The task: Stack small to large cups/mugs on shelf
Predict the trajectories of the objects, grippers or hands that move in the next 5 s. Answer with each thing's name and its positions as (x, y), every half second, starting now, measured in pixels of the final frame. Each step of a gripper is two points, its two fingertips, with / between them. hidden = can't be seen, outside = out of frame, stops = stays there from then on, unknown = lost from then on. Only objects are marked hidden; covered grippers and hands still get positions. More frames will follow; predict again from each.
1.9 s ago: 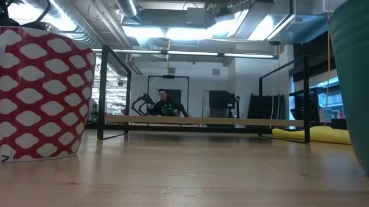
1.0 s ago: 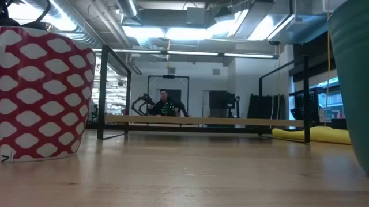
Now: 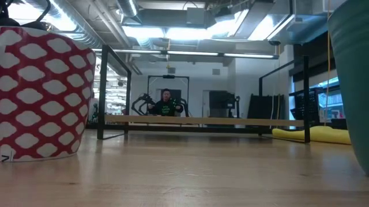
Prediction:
yellow and white striped mug: hidden hidden hidden hidden hidden hidden (248, 63) (247, 83) (250, 88) (250, 91) (251, 94)
robot's right gripper: outside outside outside outside (362, 28)/(360, 30) (259, 29)/(258, 29) (241, 61)/(241, 61) (243, 80)/(242, 81) (246, 84)/(246, 85) (246, 84)/(246, 85) (245, 90)/(245, 91)

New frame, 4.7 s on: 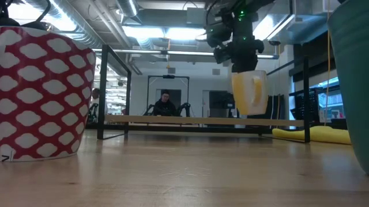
yellow and white striped mug: (250, 93) (251, 95) (255, 98) stops
robot's right gripper: (246, 88)/(246, 88) (246, 90)/(246, 91) (249, 89)/(249, 91) (247, 84)/(247, 86) (255, 88)/(254, 89) (254, 89)/(253, 90) (254, 88)/(252, 90) (252, 90)/(250, 90) (254, 89)/(252, 89) (250, 73)/(248, 75) (229, 66)/(229, 66)

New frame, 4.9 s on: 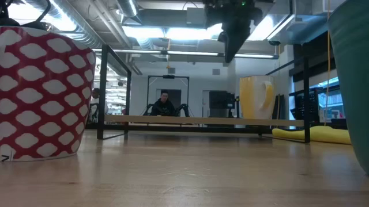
robot's left gripper: (61, 82)/(58, 78) (61, 82)/(58, 78) (61, 82)/(58, 78) (61, 82)/(58, 78) (61, 82)/(58, 78) (61, 82)/(58, 78) (61, 82)/(58, 78) (69, 76)/(65, 74) (87, 29)/(86, 21) (88, 4)/outside outside
robot's right gripper: (228, 62)/(227, 62) (232, 77)/(232, 77) (240, 80)/(240, 80) (238, 75)/(237, 76) (207, 20)/(207, 20) outside outside outside outside outside outside

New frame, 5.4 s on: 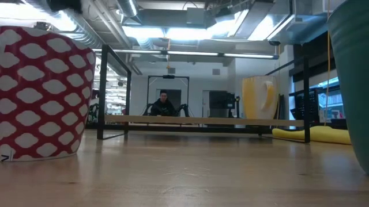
red and white patterned mug: (35, 94) (35, 94) (35, 94) (35, 94) (35, 94) (35, 94) (35, 94) (35, 94) (22, 89) (93, 25) (148, 39)
robot's left gripper: (80, 14)/(79, 7) (78, 36)/(77, 29) (55, 15)/(52, 2) (53, 33)/(51, 21) (56, 37)/(55, 27) (34, 39)/(31, 28) (34, 63)/(32, 56) (32, 75)/(30, 68) (31, 73)/(30, 72) (86, 14)/(87, 13) (161, 19)/(162, 19)

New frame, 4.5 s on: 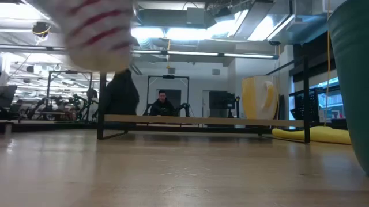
red and white patterned mug: (93, 25) (148, 39) (204, 54) (211, 70) (212, 81) (211, 89) (214, 87) (210, 95) (214, 94) (211, 93) (206, 93)
robot's left gripper: (86, 14)/(87, 13) (161, 19)/(162, 19) (188, 52)/(189, 51) (196, 70)/(196, 70) (201, 78)/(201, 77) (196, 83)/(197, 82) (198, 82)/(199, 81) (197, 82)/(201, 81) (199, 86)/(202, 84) (199, 83)/(203, 82) (187, 80)/(190, 79)
robot's right gripper: outside outside outside/(280, 3) outside/(283, 1) outside/(283, 0) outside/(284, 0) stops

